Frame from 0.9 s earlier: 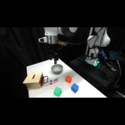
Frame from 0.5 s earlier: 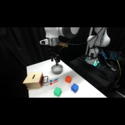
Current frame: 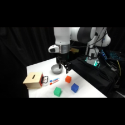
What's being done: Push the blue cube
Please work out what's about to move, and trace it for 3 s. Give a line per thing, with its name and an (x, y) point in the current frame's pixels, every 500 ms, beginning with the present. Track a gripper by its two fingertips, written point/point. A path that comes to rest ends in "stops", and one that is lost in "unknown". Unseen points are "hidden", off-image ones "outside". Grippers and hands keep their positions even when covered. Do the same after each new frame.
black robot gripper: (60, 68)/(67, 73) (65, 74)/(70, 77) (70, 79)/(73, 82) (74, 84)/(75, 86) (72, 81)/(74, 82) (70, 77)/(72, 79) (68, 74)/(70, 76)

